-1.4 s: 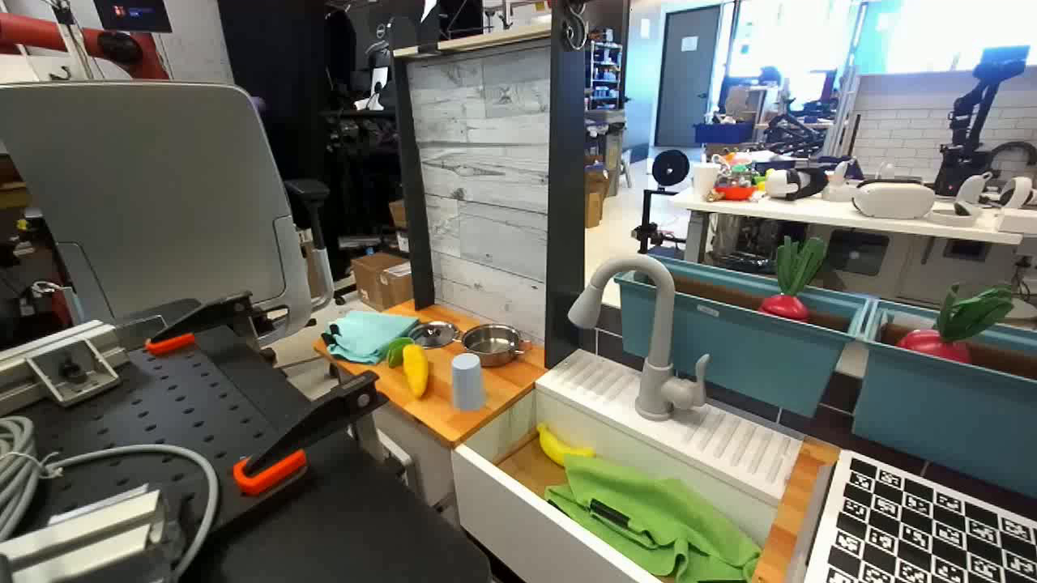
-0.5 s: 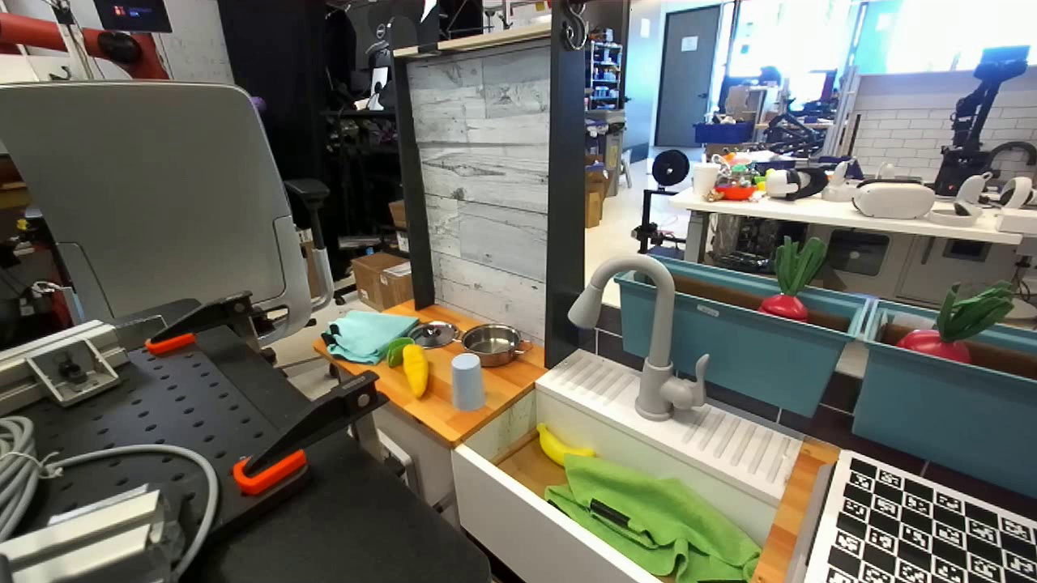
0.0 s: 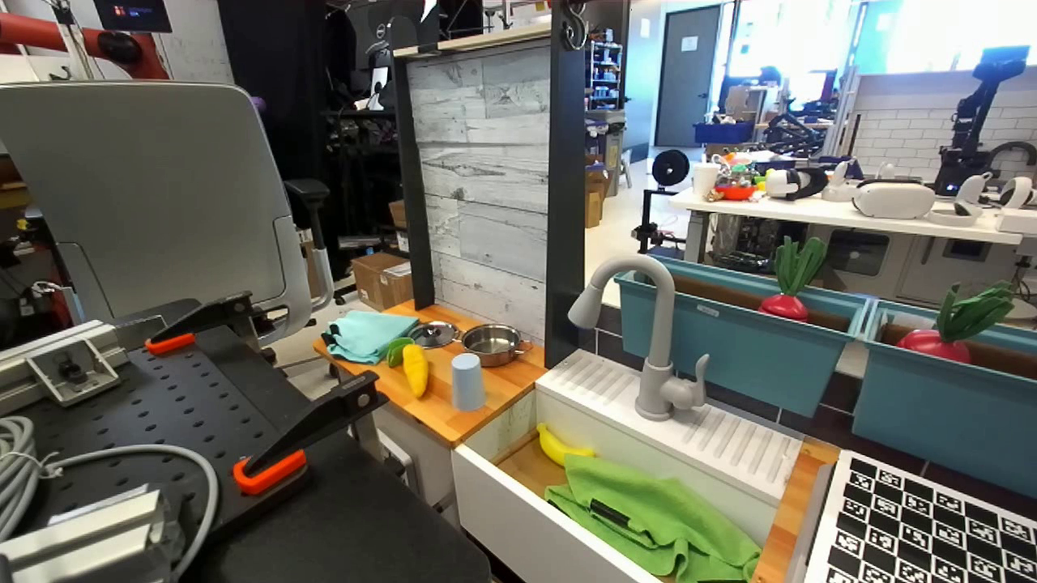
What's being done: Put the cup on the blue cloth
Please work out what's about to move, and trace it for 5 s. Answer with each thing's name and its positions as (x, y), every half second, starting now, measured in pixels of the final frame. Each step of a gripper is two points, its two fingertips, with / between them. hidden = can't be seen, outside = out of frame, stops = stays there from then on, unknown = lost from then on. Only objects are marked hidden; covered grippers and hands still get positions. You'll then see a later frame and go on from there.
gripper: outside outside outside outside outside outside outside outside (342, 22)/(306, 55) (393, 168)/(355, 171) (439, 283)/(401, 269)

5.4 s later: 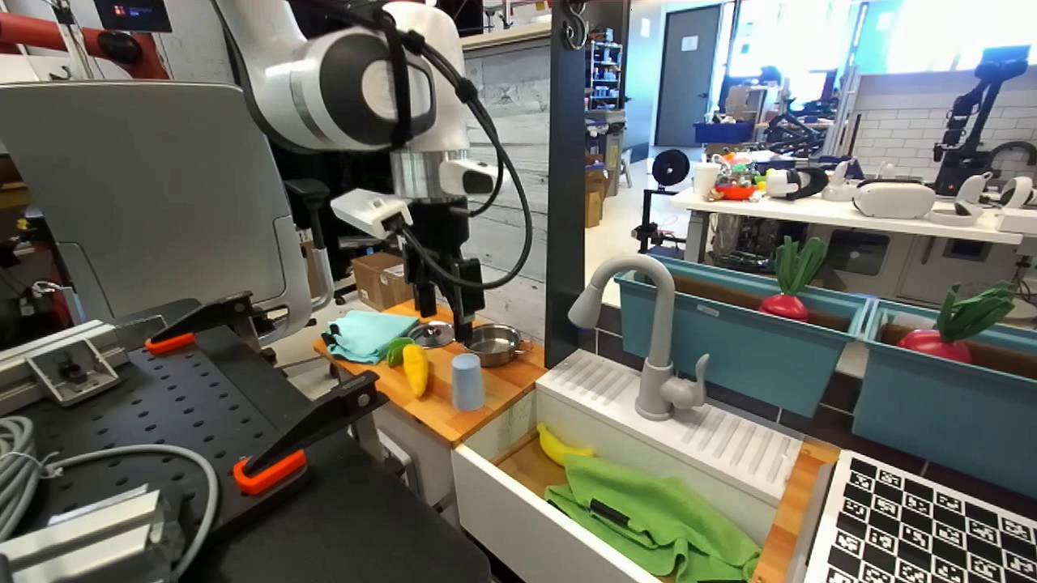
light blue cup: (467, 382) (464, 380) (461, 379) (459, 379) (459, 379) (459, 379) (459, 379) (460, 380) (463, 382) (437, 333) (413, 292)
gripper: (462, 339)/(429, 317) (481, 378)/(452, 352) (485, 389)/(471, 376) (484, 387)/(479, 382) (503, 392)/(480, 372) (495, 385)/(463, 363) (482, 380)/(449, 360) (473, 388)/(452, 376) (471, 384)/(453, 374) (456, 335)/(436, 329) (416, 285)/(396, 284)

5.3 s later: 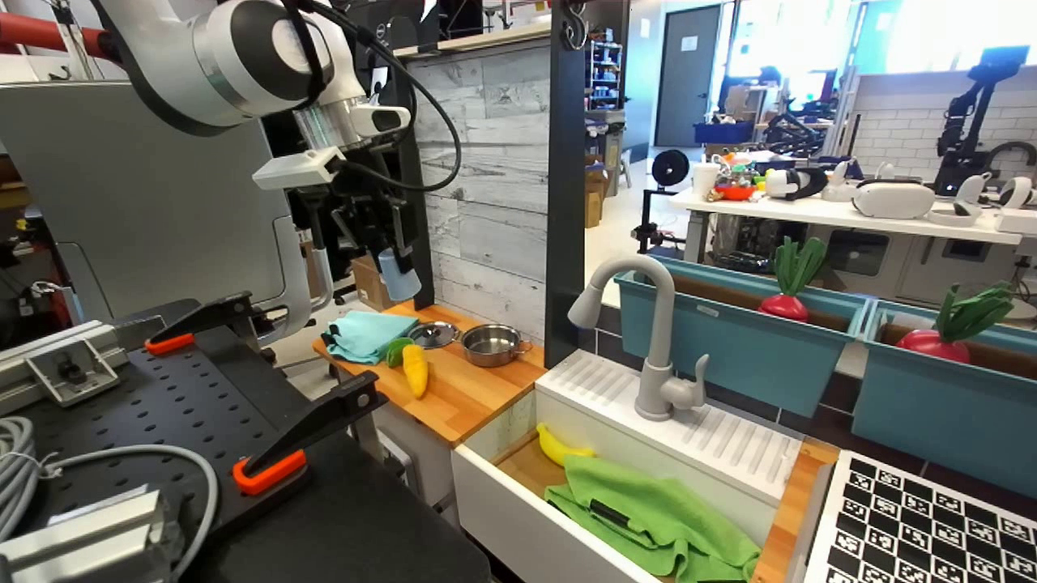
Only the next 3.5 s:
light blue cup: (399, 274) (387, 284) (377, 295) (377, 308) (380, 317) stops
gripper: (407, 270)/(387, 269) (396, 269)/(376, 270) (387, 292)/(367, 292) (385, 305)/(366, 305) (389, 313)/(370, 313) (401, 311)/(364, 312) (399, 307)/(360, 310) (381, 287)/(340, 289)

